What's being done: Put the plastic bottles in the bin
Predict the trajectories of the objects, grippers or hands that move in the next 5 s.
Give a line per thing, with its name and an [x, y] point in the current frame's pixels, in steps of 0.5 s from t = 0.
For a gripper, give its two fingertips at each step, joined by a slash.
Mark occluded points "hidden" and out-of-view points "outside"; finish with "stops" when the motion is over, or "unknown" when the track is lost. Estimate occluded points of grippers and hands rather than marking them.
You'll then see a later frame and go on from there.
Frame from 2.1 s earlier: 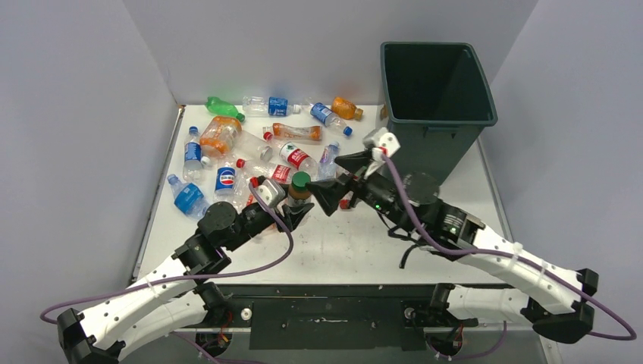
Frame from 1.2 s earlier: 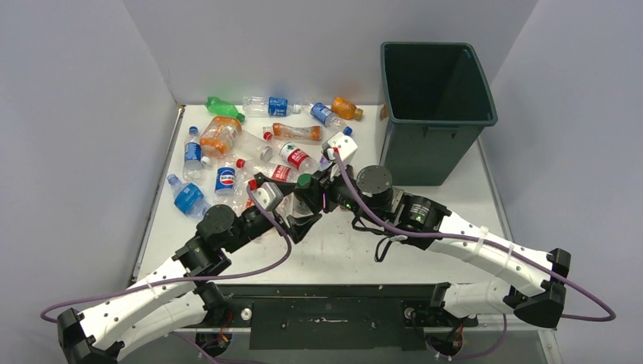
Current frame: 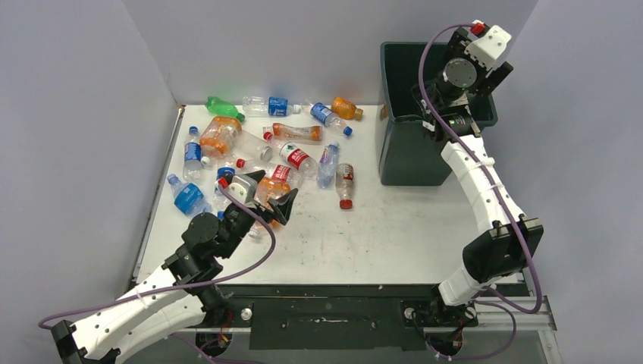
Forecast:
small bottle with wide red cap: [345, 185] [345, 185] [345, 185] [345, 185] [345, 185] [345, 184] [342, 191] [337, 203] [334, 219] [329, 232] [317, 244]
robot's left gripper: [266, 171]/[297, 188] [260, 169]/[292, 184] [243, 170]/[278, 178] [259, 173]/[292, 184] [267, 175]/[299, 189] [265, 174]/[297, 188] [263, 173]/[295, 187] [279, 176]/[306, 200] [295, 195]/[311, 229] [305, 212]/[312, 247] [311, 218]/[315, 254]
robot's right gripper: [472, 46]/[499, 67] [415, 53]/[454, 70] [345, 149]/[372, 143] [345, 196]/[372, 195] [337, 194]/[362, 194] [341, 197]/[354, 197] [339, 203]/[350, 202] [341, 224]/[352, 219] [346, 238]/[355, 229] [344, 250]/[352, 241] [331, 260]/[338, 249]

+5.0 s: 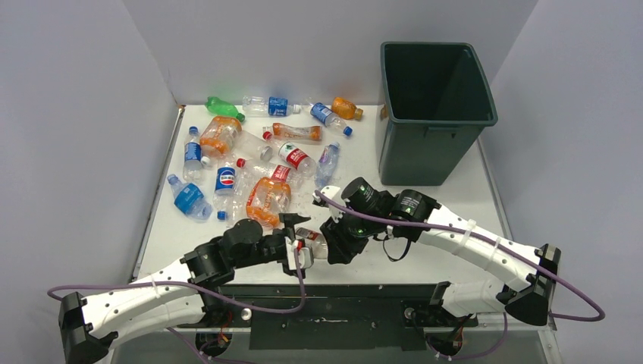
small bottle with wide red cap: [316, 244] [317, 238] [317, 223] [317, 199] [322, 194] [349, 160] [392, 120] [429, 85] hidden hidden hidden
robot's left gripper: [311, 219]/[315, 254] [312, 229]/[315, 249] [317, 215]/[325, 233] [321, 202]/[329, 218] [320, 203]/[328, 218] [290, 183]/[312, 210] [276, 175]/[303, 195] [261, 172]/[292, 187] [249, 171]/[283, 180] [241, 171]/[276, 177] [233, 168]/[269, 173]
robot's right gripper: [330, 260]/[337, 250] [320, 255]/[335, 234] [341, 207]/[361, 186] [316, 190]/[338, 173] [314, 183]/[322, 176] [368, 123]/[383, 118] [433, 65]/[450, 72] [443, 59]/[458, 68] [380, 62]/[417, 74] [332, 147]/[363, 143] [299, 207]/[321, 210]

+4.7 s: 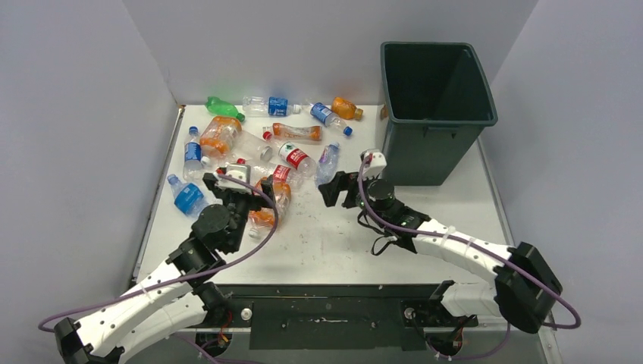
large crushed orange-label bottle: [268, 203] [268, 203] [268, 204] [267, 205] [280, 208] [313, 192] [326, 198] [317, 211] [315, 212] [317, 209] [327, 211]
robot's left gripper: [235, 169]/[270, 174] [235, 169]/[271, 174] [232, 168]/[268, 173] [234, 167]/[269, 173] [233, 167]/[269, 173] [238, 168]/[273, 183] [288, 195]/[303, 222] [302, 206]/[302, 228] [313, 211]/[311, 222] [310, 211]/[311, 220] [318, 205]/[323, 221]
robot's right gripper: [320, 186]/[346, 182] [286, 212]/[306, 218] [271, 205]/[291, 213] [270, 208]/[284, 213] [284, 216]/[291, 219] [336, 176]/[345, 176] [341, 200]/[349, 196] [331, 212]/[337, 210] [329, 216]/[335, 215] [325, 208]/[342, 204] [368, 181]/[390, 162]

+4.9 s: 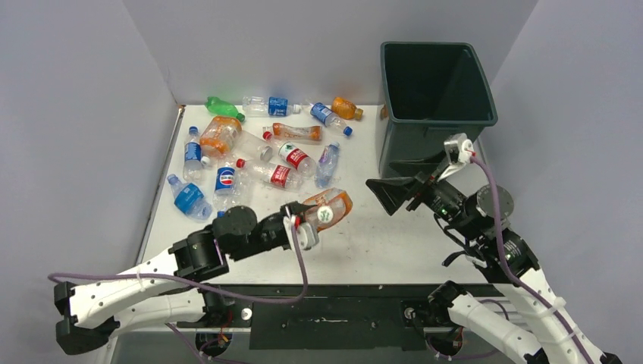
large crushed orange-label bottle: [325, 210] [338, 216] [344, 220] [358, 182] [416, 73] [462, 85] hidden hidden hidden hidden hidden
robot's left gripper: [318, 208]/[323, 224] [338, 216]/[342, 227] [337, 219]/[341, 229] [325, 207]/[336, 235] [298, 183]/[318, 210] [287, 177]/[310, 202] [282, 176]/[308, 197] [249, 169]/[283, 177] stops
robot's right gripper: [366, 179]/[388, 161] [354, 180]/[374, 158] [328, 191]/[340, 176] [339, 173]/[348, 167] [440, 35]/[455, 39] [485, 42]/[495, 50] [415, 11]/[453, 29] [325, 125]/[357, 118] [326, 169]/[352, 173] [326, 168]/[345, 177] [326, 169]/[335, 173]

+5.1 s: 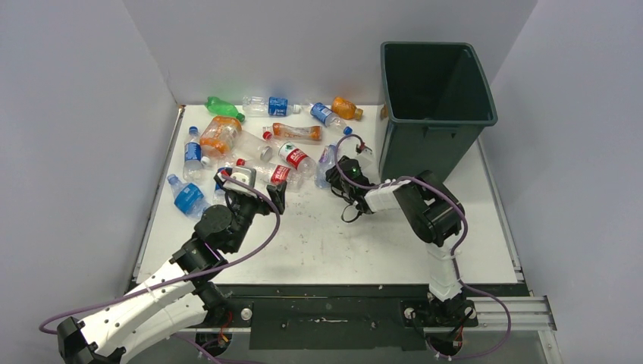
crushed clear bluish bottle with white cap: [327, 166] [329, 177] [332, 189] [331, 201] [316, 213] [314, 210] [313, 211] [314, 214] [338, 177] [408, 91] hidden
robot's left gripper: [252, 172]/[285, 180] [253, 172]/[286, 181] [275, 177]/[304, 192] [307, 192]/[325, 216] [315, 198]/[325, 212] [315, 201]/[320, 209] [314, 203]/[319, 211] [315, 205]/[320, 213] [300, 190]/[321, 215] [280, 177]/[307, 197] [276, 175]/[304, 194]
robot's right gripper: [327, 173]/[332, 175] [335, 191]/[337, 191] [341, 197]/[343, 196] [339, 209]/[340, 208] [325, 222]/[326, 220] [334, 216]/[352, 197] [312, 199]/[336, 179] [304, 197]/[323, 182] [317, 182]/[326, 176] [441, 47]/[455, 52] [460, 27]/[470, 35]

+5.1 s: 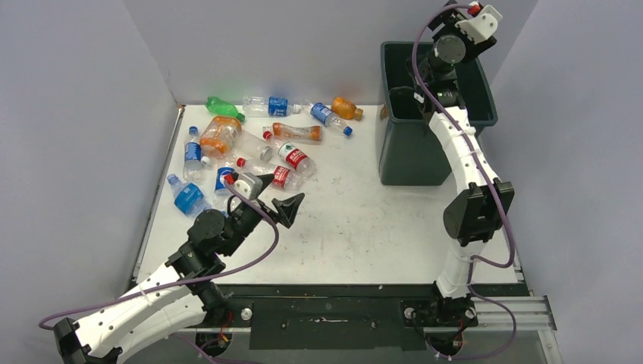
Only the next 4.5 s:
clear bottle with red label and red cap: [271, 174] [271, 174] [271, 174] [271, 174] [271, 175] [271, 178] [281, 187] [307, 180] [322, 190] [313, 202]
robot's left gripper: [274, 175]/[303, 193] [264, 172]/[295, 186] [239, 172]/[273, 176] [236, 172]/[271, 175] [232, 172]/[267, 175] [230, 171]/[265, 174] [223, 171]/[259, 173] [250, 169]/[280, 181] [306, 185]/[319, 208] [311, 188]/[323, 209]
robot's right gripper: [453, 7]/[477, 29] [385, 27]/[420, 39] [315, 147]/[343, 140] [285, 187]/[306, 171] [270, 180]/[287, 159] [276, 190]/[288, 173] [286, 201]/[294, 188] [314, 204]/[327, 192] [323, 214]/[331, 203] [307, 230]/[315, 217]

